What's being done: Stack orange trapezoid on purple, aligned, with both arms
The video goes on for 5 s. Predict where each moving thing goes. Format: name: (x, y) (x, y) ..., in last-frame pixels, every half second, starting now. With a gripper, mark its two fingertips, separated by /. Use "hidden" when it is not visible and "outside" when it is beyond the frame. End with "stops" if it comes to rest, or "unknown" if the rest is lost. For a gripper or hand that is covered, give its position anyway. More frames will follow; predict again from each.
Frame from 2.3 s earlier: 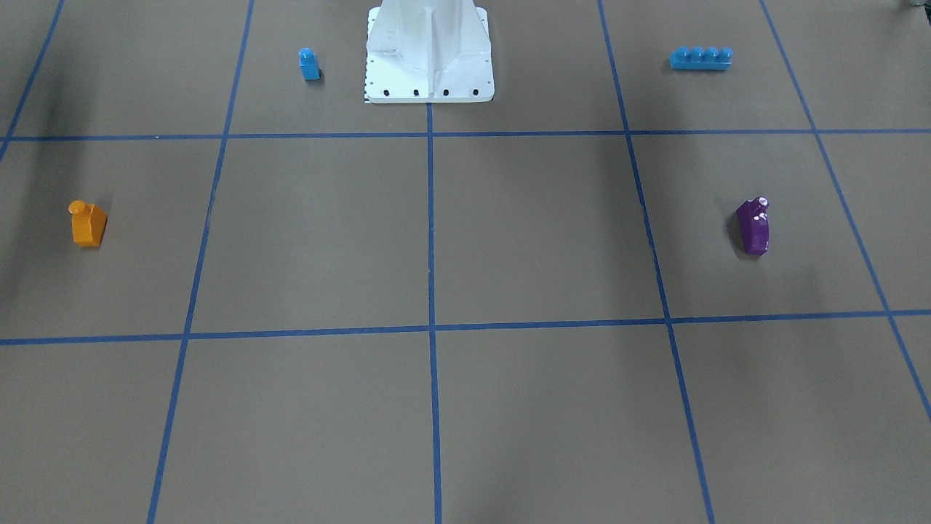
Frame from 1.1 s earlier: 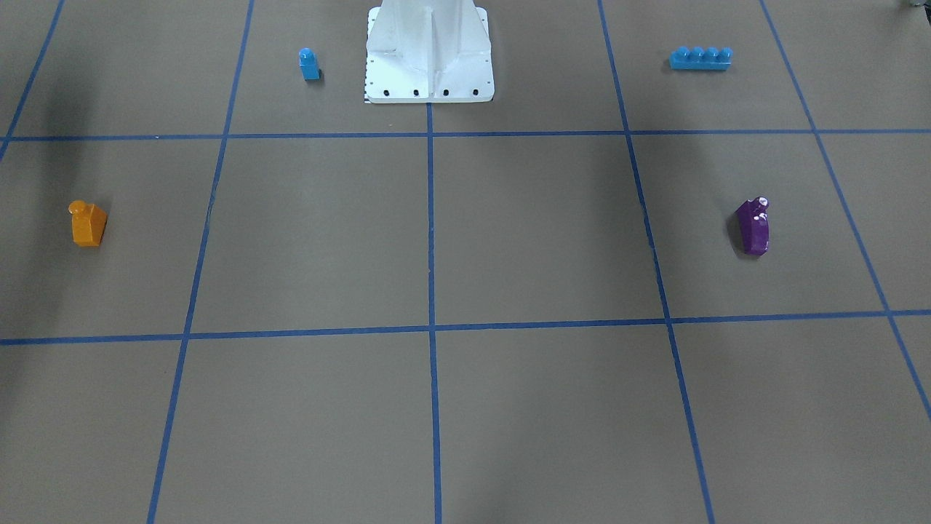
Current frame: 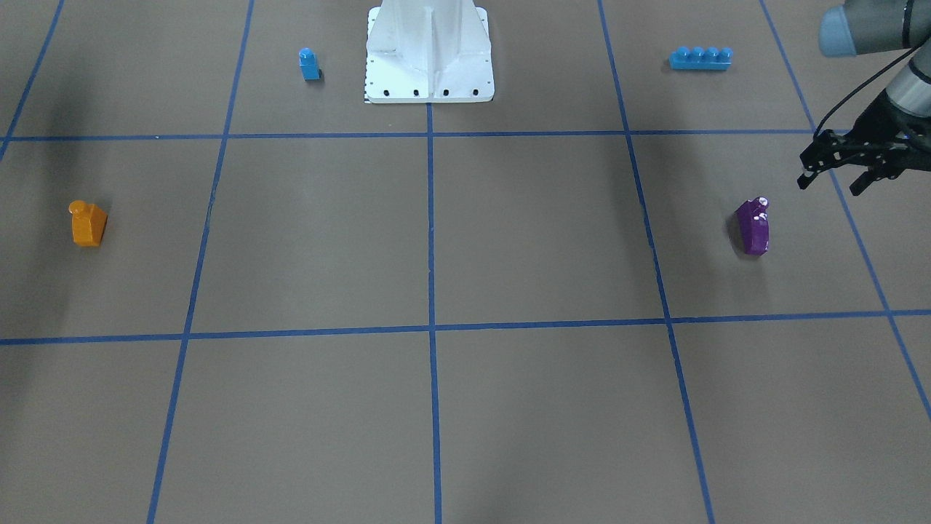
purple trapezoid block: (754, 227) (754, 227) (754, 228) (755, 228) (753, 228) (736, 222) (612, 210) (506, 208) (447, 219) (436, 225) (435, 224)
robot's left gripper: (854, 193)/(804, 187) (802, 214)/(753, 206) (781, 231)/(739, 224) (770, 231)/(743, 226) (766, 230)/(747, 227) (746, 221)/(728, 218) (641, 208)/(622, 206) (505, 202)/(487, 201) (454, 218)/(436, 218) (446, 224)/(428, 223) (444, 222)/(426, 222)

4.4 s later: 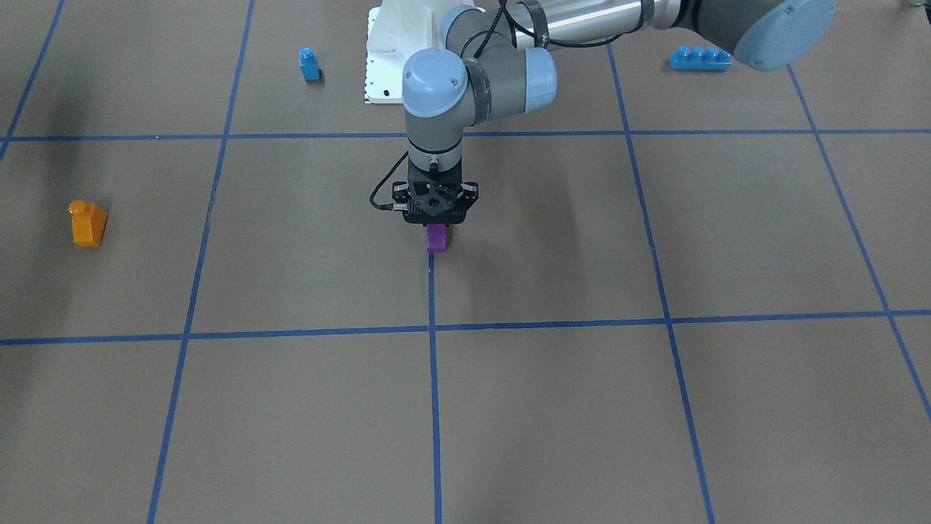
robot's left gripper: (446, 224)/(428, 223) (444, 222)/(426, 222) (444, 221)/(426, 220) (441, 221)/(423, 220) (439, 223)/(420, 222) (452, 220)/(408, 219) (507, 202)/(455, 196) (691, 201)/(633, 185) (838, 203)/(774, 182) (858, 200)/(792, 178) (857, 200)/(792, 178)
robot's right gripper: outside outside outside outside outside outside outside (5, 158)/outside (56, 180)/outside (106, 220)/(53, 224) (107, 226)/(57, 229)

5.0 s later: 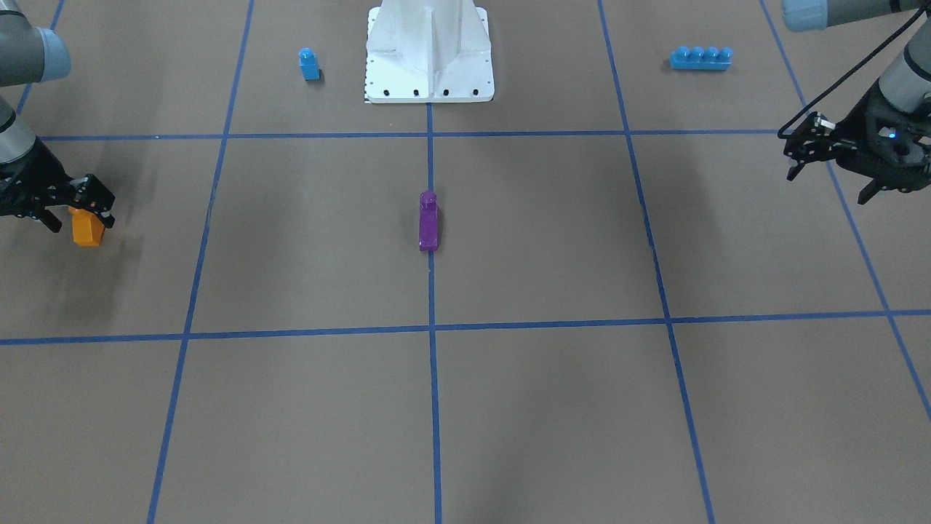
orange trapezoid block: (87, 224) (85, 224) (82, 224) (146, 219) (226, 213) (314, 200) (402, 182) (430, 188) stops
robot's left gripper: (857, 200)/(792, 178) (856, 200)/(791, 178) (856, 200)/(791, 178) (868, 199)/(803, 180) outside/(887, 180) outside outside stops
robot's right gripper: (108, 226)/(58, 230) (92, 224)/(57, 226) (93, 225)/(74, 226) (115, 223)/(95, 225) (192, 229)/(172, 232) (334, 195)/(314, 197) (422, 184)/(402, 185) (439, 189)/(420, 190) stops

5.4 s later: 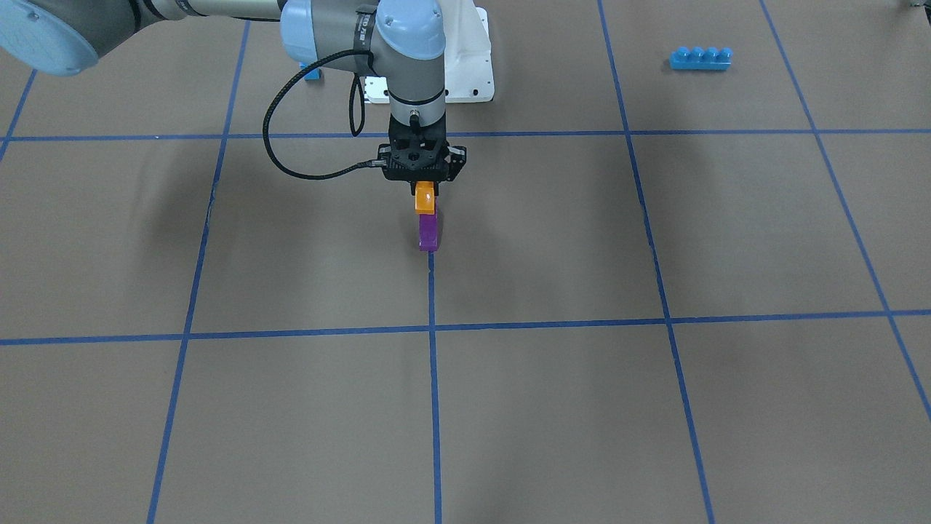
robot's right gripper: (434, 195)/(415, 194) (434, 196)/(415, 196) (433, 198)/(415, 197) (433, 200)/(414, 199) (432, 203)/(413, 202) (435, 205)/(416, 206) (435, 206)/(416, 206) (433, 207)/(414, 208) (449, 201)/(400, 202) (419, 207)/(365, 210) (261, 235)/(199, 246)

